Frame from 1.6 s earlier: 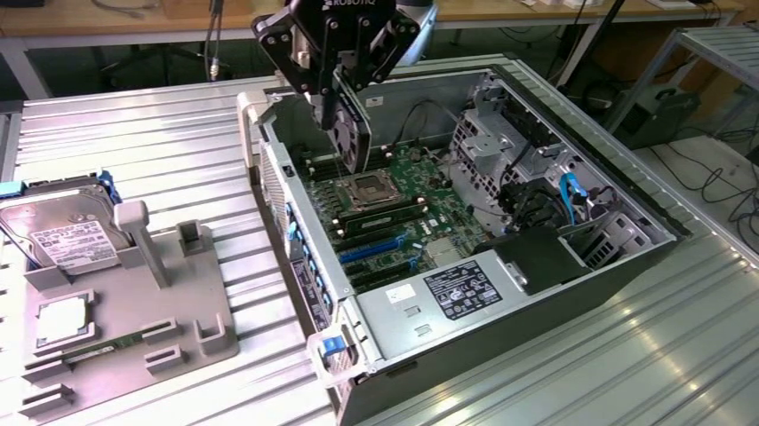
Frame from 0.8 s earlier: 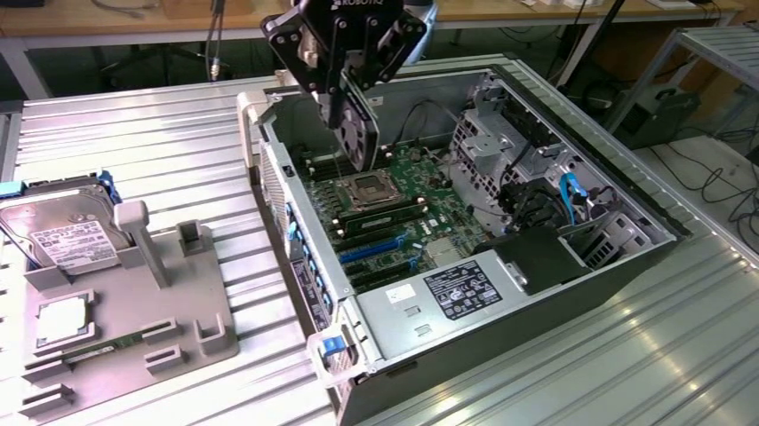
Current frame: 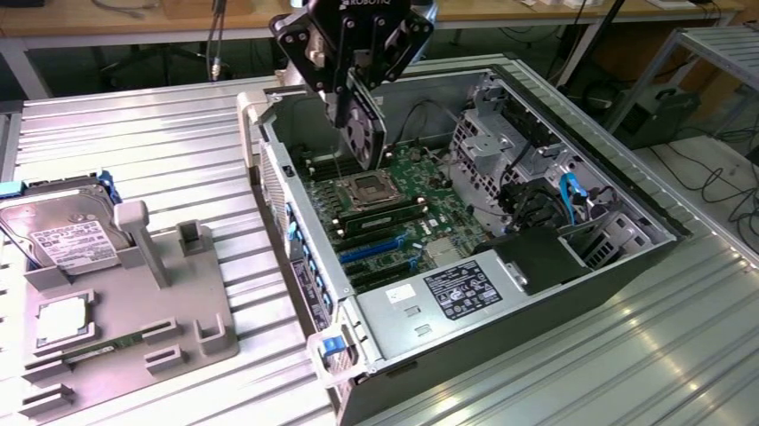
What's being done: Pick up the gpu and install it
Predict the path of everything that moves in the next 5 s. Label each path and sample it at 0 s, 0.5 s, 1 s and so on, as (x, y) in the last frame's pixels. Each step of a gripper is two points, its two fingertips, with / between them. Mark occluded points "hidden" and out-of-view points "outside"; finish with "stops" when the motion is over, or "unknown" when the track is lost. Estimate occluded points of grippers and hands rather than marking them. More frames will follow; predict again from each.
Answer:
graphics card with fan: (345, 106) (349, 106) (353, 105) (357, 105) (361, 104) (365, 103) (369, 103) (374, 102) (378, 101) (383, 101) (388, 100)
gripper: (357, 119)/(339, 122) (361, 118)/(343, 121) (364, 117)/(347, 120) (368, 117)/(351, 120) (372, 116)/(355, 119) (376, 116)/(359, 119) (380, 115)/(363, 118) (384, 114)/(367, 117) (387, 114)/(371, 117) (391, 113)/(375, 116) (395, 113)/(379, 115)

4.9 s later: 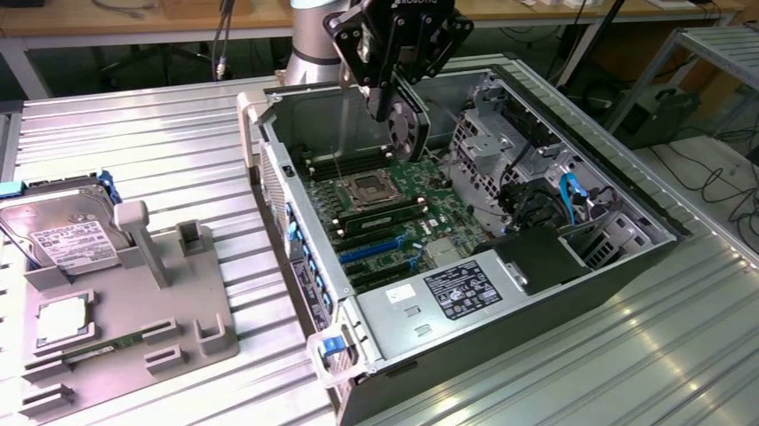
graphics card with fan: (387, 101) (392, 100) (397, 99) (402, 99) (406, 98) (411, 97) (415, 96) (420, 96) (425, 95) (430, 94) (434, 93)
gripper: (394, 113)/(378, 116) (399, 112)/(384, 115) (404, 112)/(389, 114) (409, 111)/(394, 114) (414, 110)/(398, 113) (419, 110)/(403, 112) (423, 109)/(408, 112) (428, 108)/(413, 111) (433, 108)/(418, 110) (438, 107)/(424, 109) (442, 106)/(428, 109)

